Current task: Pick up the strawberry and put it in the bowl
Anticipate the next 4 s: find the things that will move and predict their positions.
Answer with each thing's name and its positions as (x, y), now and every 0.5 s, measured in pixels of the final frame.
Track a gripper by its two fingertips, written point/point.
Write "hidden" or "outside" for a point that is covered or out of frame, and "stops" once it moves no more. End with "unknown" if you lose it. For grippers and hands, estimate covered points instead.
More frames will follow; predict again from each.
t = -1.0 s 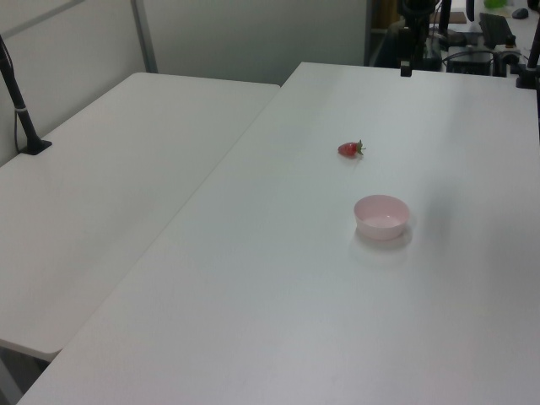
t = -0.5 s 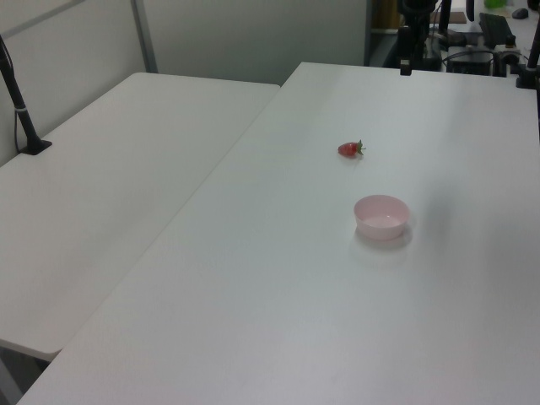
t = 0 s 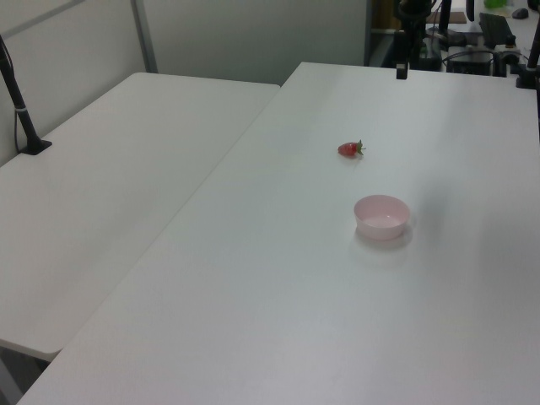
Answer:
red strawberry: (351, 149) (351, 149) (351, 149) (351, 149) (351, 149) (349, 141) (358, 121) (377, 181) (378, 220)
gripper: (413, 63)/(402, 79) (388, 93)/(375, 110) (371, 124)/(358, 141) (359, 135)/(344, 152) (353, 144)/(345, 153) (352, 141)/(344, 148) (358, 111)/(352, 118) (382, 181)/(378, 191) (386, 172)/(376, 195)

